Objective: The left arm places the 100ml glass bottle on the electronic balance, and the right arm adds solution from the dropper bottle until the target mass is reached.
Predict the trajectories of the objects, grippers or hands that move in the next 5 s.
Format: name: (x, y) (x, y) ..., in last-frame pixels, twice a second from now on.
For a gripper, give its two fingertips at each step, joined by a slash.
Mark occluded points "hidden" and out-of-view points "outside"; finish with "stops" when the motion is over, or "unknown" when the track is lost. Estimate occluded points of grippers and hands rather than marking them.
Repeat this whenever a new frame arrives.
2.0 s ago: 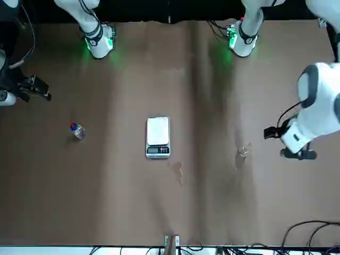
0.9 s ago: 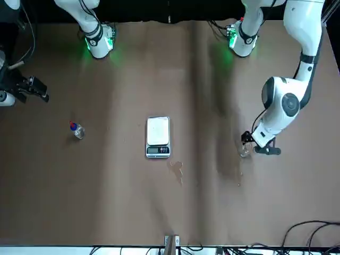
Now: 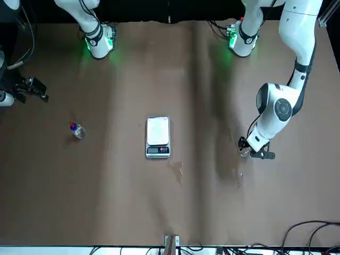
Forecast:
small clear glass bottle: (244, 151) (244, 151) (244, 151) (244, 151) (244, 151) (242, 151) hidden hidden hidden (161, 132) (160, 131)
right gripper: (239, 145)/(244, 152) (240, 145)/(246, 152) (241, 144)/(246, 151) (241, 144)/(246, 151) (241, 145)/(246, 151) (239, 146)/(243, 151) (214, 137)/(218, 143) (191, 131)/(195, 136) (176, 130)/(181, 133) (161, 128)/(167, 130) (156, 128)/(164, 129)

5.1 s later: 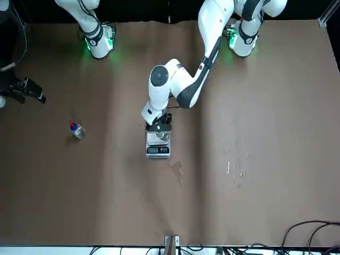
left gripper: (46, 99)/(44, 103) (47, 98)/(45, 102) (46, 98)/(44, 102) (46, 99)/(44, 104) (46, 99)/(44, 104) (49, 99)/(47, 103) (56, 103)/(54, 108) (66, 112)/(65, 117) (70, 116)/(69, 122) (72, 118)/(70, 124) (74, 121)/(72, 126)
right gripper: (156, 127)/(164, 129) (160, 126)/(171, 128) (198, 126)/(200, 135) (259, 123)/(258, 133) (271, 122)/(270, 131) (278, 120)/(278, 131) (282, 113)/(282, 124) (283, 101)/(284, 112) (281, 98)/(282, 109) (277, 100)/(278, 111) (273, 101)/(274, 112)

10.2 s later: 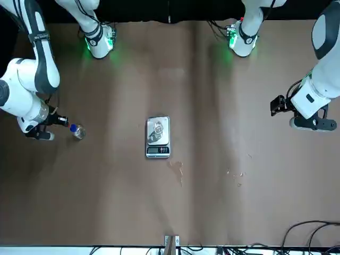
left gripper: (69, 122)/(67, 126) (68, 122)/(66, 126) (67, 122)/(65, 126) (65, 122)/(64, 125) stops

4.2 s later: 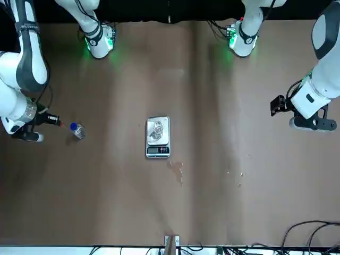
dropper with red bulb: (65, 127) (66, 126) (67, 125) (77, 125) (90, 125) (103, 123) (116, 121) (128, 124) (139, 122) (149, 121) (153, 121)
left gripper: (61, 122)/(59, 126) (62, 121)/(61, 125) (64, 120)/(62, 124) (73, 120)/(72, 124) (86, 120)/(84, 124) (100, 118)/(98, 122) (114, 115)/(112, 118) (126, 117)/(124, 120) (137, 116)/(135, 119) (147, 114)/(144, 117) (151, 114)/(148, 116)

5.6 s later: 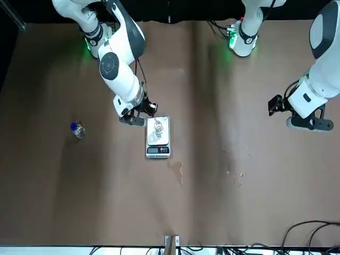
dropper with red bulb: (156, 121) (156, 121) (156, 121) (156, 121) (155, 122) (155, 122) (155, 122) (155, 122) (153, 121) (129, 121) (92, 123)
left gripper: (155, 114)/(151, 116) (155, 114)/(152, 117) (155, 114)/(152, 117) (155, 114)/(152, 117) (154, 115)/(151, 118) (154, 115)/(151, 118) (154, 115)/(151, 118) (154, 115)/(151, 118) (151, 114)/(148, 117) (127, 115)/(124, 118) (88, 118)/(86, 122)

